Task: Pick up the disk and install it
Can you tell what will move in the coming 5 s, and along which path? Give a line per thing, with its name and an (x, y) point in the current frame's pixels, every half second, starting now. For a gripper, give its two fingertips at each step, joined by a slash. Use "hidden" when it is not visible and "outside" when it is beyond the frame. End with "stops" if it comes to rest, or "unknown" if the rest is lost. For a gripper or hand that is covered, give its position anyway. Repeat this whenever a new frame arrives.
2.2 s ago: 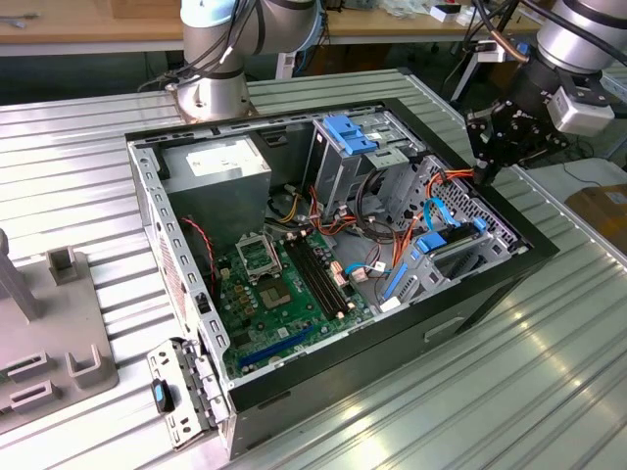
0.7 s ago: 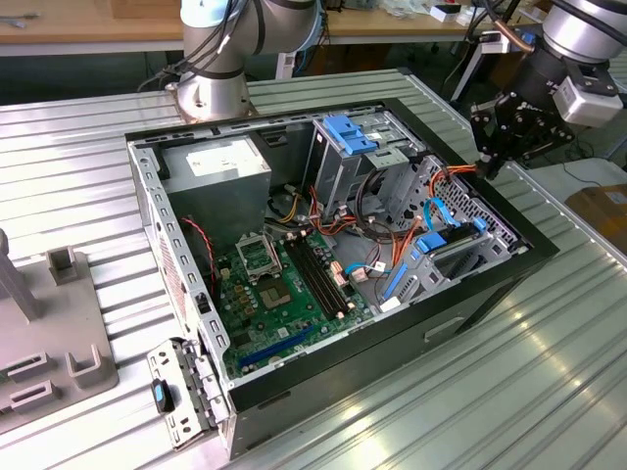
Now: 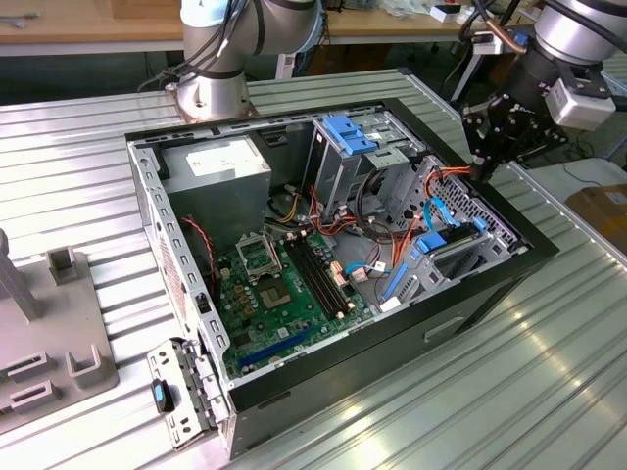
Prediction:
black power connector with coloured wires: (473, 172) (463, 177) (458, 178) (458, 179) stops
gripper: (478, 174)/(482, 175) (467, 178)/(471, 179) (463, 180)/(467, 180) (462, 180)/(467, 181) stops

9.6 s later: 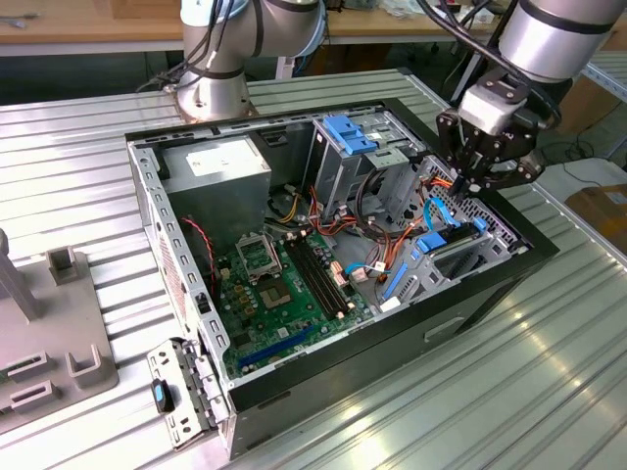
black power connector with coloured wires: (455, 191) (455, 196) (455, 201) (456, 204) (458, 208) (458, 209) (458, 211) (458, 214) (457, 216) stops
gripper: (459, 193)/(463, 196) (458, 204)/(462, 207) (459, 204)/(462, 207) (460, 207)/(464, 210) (462, 211)/(465, 214) (463, 212)/(466, 216) (463, 214)/(466, 217) (463, 217)/(466, 221) stops

